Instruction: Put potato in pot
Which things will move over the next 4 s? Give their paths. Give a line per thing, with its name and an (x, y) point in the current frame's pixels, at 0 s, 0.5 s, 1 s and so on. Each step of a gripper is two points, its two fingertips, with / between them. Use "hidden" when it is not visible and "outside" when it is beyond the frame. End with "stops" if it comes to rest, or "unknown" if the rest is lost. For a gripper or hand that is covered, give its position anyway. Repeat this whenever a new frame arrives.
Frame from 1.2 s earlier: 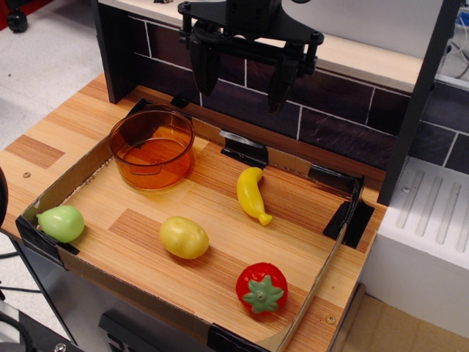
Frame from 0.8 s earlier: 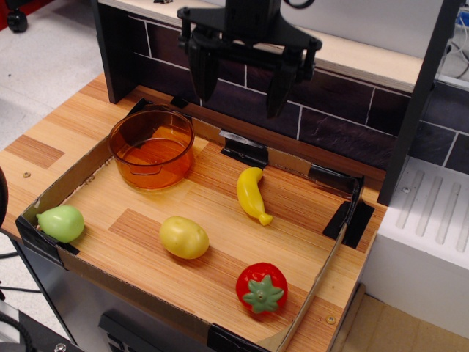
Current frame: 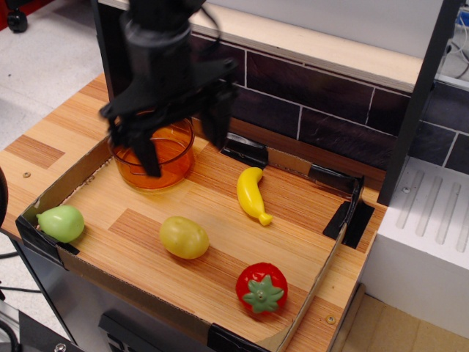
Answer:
yellow toy potato: (184, 238) (184, 238) (185, 238) (185, 235) (173, 183) (157, 120) (149, 112) (147, 134) (146, 157)
black robot gripper: (155, 176)/(218, 147) (156, 231)/(218, 204) (160, 253)/(215, 230) (165, 261)/(214, 244) (153, 211)/(203, 191) (139, 150)/(185, 128) (134, 143)/(174, 120) (129, 142)/(174, 119) (131, 122)/(184, 101)

